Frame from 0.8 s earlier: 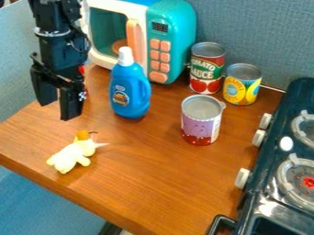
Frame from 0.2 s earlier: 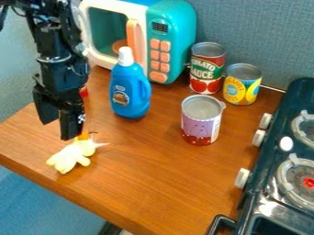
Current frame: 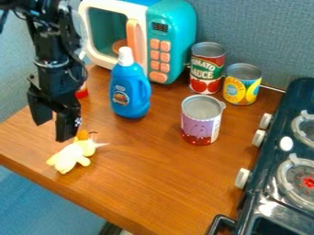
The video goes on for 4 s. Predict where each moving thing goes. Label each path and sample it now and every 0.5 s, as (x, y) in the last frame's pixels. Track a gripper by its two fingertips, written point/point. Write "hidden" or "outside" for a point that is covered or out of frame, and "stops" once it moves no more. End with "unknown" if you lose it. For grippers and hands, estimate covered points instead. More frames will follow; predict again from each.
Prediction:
yellow plush toy: (73, 153) (73, 153) (71, 153) (70, 151) (49, 128) (29, 107) (31, 119) (35, 125) (38, 132)
black robot gripper: (44, 122)/(65, 139) (52, 138)/(71, 155) (56, 148)/(72, 161) (59, 150)/(71, 161) (39, 126)/(49, 136) (17, 106)/(28, 115) (18, 114)/(30, 123) (17, 112)/(34, 123) (16, 110)/(39, 122)

